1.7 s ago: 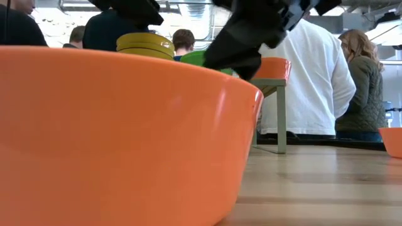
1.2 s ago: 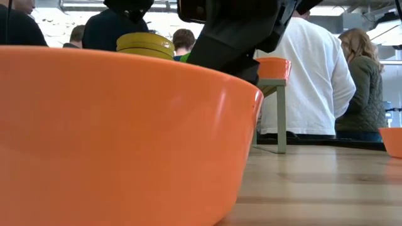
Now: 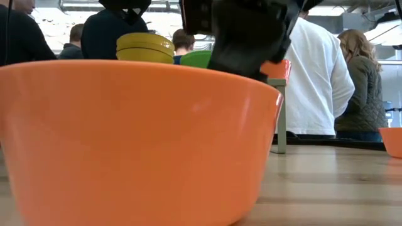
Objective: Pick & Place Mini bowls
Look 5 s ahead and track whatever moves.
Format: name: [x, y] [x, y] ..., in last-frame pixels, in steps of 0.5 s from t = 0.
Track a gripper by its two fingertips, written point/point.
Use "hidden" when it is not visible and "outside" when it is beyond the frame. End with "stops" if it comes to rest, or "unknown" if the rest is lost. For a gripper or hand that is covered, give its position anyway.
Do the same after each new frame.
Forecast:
orange mini bowl: [137, 146] [202, 126] [273, 76] [264, 21] [257, 23] [268, 49] [265, 60] [260, 63] stops
robot's right gripper: [206, 101]/[207, 110] [207, 116]/[207, 122] [232, 116]/[231, 116] [246, 27]/[246, 27] [259, 18]/[259, 18] [278, 44]/[278, 44] [268, 64]/[268, 64] [264, 64]/[265, 64] [269, 55]/[270, 56] [282, 28]/[283, 30] [342, 43]/[342, 46]

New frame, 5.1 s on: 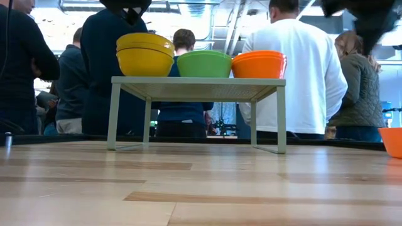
orange mini bowl: [401, 143] [401, 143] [401, 143] [400, 142] [396, 141] [382, 91] [332, 40] [275, 23] [261, 26] [261, 36] [261, 45]
robot's right gripper: [363, 52]/[363, 55] outside outside outside outside [395, 92]/[395, 92] [321, 20]/[321, 20] [269, 10]/[269, 10] [270, 14]/[270, 14] [274, 23]/[274, 23] [274, 43]/[274, 43]

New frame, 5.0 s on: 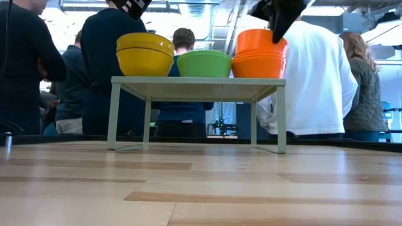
orange mini bowl: [261, 45] [261, 51] [261, 60] stops
green mini bowl: hidden hidden hidden hidden hidden hidden hidden hidden [362, 24] [244, 8] [213, 37]
robot's left gripper: outside outside outside outside outside outside outside outside [160, 16]/[153, 7] [148, 4]/outside [136, 5]/outside
robot's right gripper: [274, 43]/[274, 43] [274, 53]/[273, 53] [270, 50]/[265, 51] [280, 13]/[276, 17] [389, 21]/[377, 28] outside outside outside [354, 46]/[354, 47] [245, 6]/[245, 6] [218, 41]/[218, 41]

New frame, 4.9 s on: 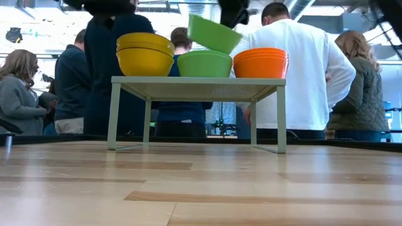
green mini bowl: [214, 35] [213, 44] [213, 52] [212, 61] stops
robot's left gripper: [137, 1]/outside [137, 3]/outside [137, 2]/outside [137, 2]/outside outside outside outside outside outside outside [91, 15]/[84, 9]
robot's right gripper: [223, 37]/[223, 37] [217, 56]/[217, 56] [213, 54]/[213, 56] [218, 6]/[218, 11] outside outside/[292, 4] [325, 20]/[321, 25] [330, 5]/[326, 11] [320, 21]/[316, 26] [315, 39]/[311, 44] [315, 47]/[311, 52]

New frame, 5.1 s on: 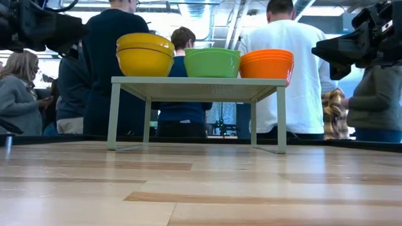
robot's left gripper: [90, 21]/[83, 16] [82, 19]/[73, 14] [82, 20]/[73, 15] [82, 19]/[73, 13] stops

